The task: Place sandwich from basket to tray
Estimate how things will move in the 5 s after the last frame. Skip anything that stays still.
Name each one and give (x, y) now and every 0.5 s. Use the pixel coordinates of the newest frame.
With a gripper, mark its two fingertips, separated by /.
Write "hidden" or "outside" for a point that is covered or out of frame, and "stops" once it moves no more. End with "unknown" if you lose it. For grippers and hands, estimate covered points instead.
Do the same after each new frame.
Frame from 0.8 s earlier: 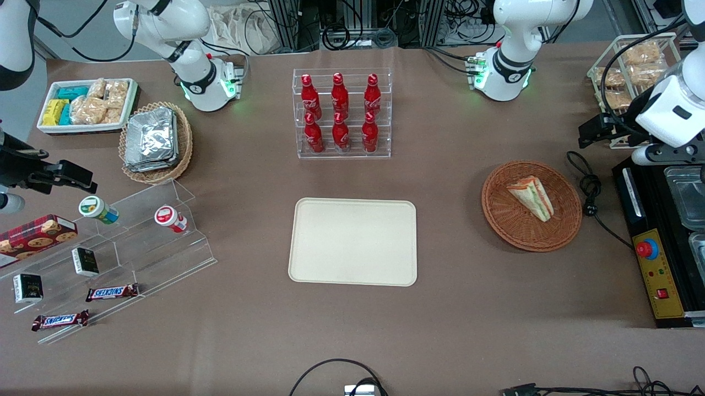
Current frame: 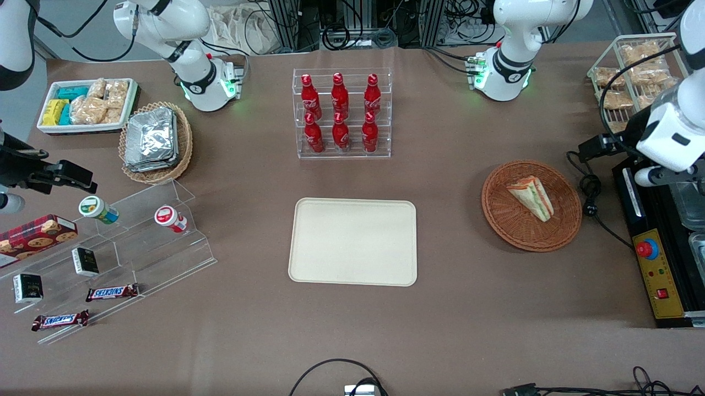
wrapped triangular sandwich: (532, 197) (532, 197) (532, 197) (532, 197) (532, 197) (532, 197) (532, 197) (532, 197) (534, 197) (528, 200) (516, 205)
gripper: (582, 158)/(626, 151) (569, 183)/(603, 166) (550, 197)/(574, 175) (540, 202)/(558, 178) (531, 201)/(546, 178) (528, 199)/(544, 176) (524, 199)/(539, 177) (524, 197)/(537, 181) (531, 193)/(534, 188) (541, 189)/(545, 185) (532, 188)/(537, 186)

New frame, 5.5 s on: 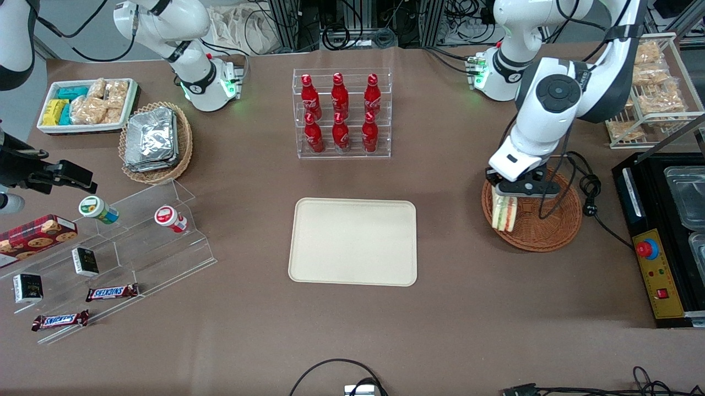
wrapped triangular sandwich: (503, 211) (460, 220) (425, 228) (415, 232) (405, 236) (398, 240) (398, 240) (398, 238) stops
gripper: (503, 192)/(509, 192) (460, 197)/(466, 198) (421, 206)/(427, 206) (409, 207)/(414, 207) (398, 214)/(403, 214) (398, 223)/(403, 224) (392, 227)/(405, 227) (385, 233)/(415, 230) (416, 247)/(449, 236) (463, 241)/(498, 224) (499, 235)/(536, 219)

